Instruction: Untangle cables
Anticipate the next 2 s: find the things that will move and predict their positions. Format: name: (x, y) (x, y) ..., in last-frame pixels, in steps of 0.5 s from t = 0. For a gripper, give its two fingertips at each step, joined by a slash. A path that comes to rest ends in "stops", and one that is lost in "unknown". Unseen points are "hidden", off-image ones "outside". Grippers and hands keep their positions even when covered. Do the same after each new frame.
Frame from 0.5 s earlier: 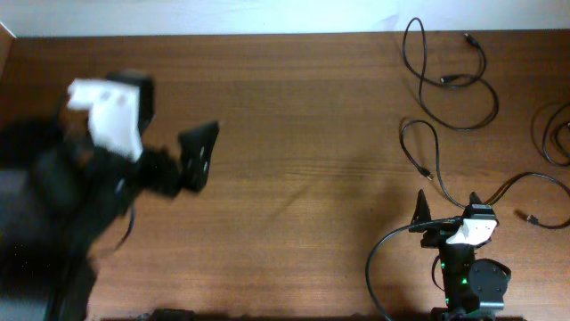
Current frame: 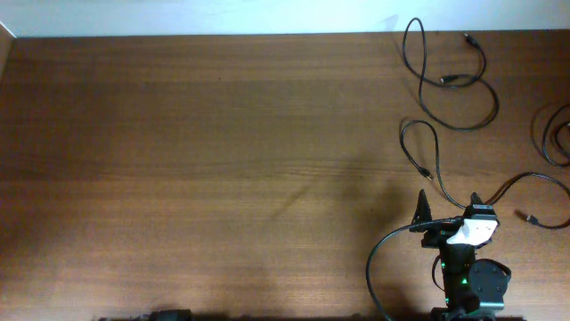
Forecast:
robot's left gripper: (115, 314)/outside (174, 196)/(229, 223) (161, 194)/(209, 199) stops

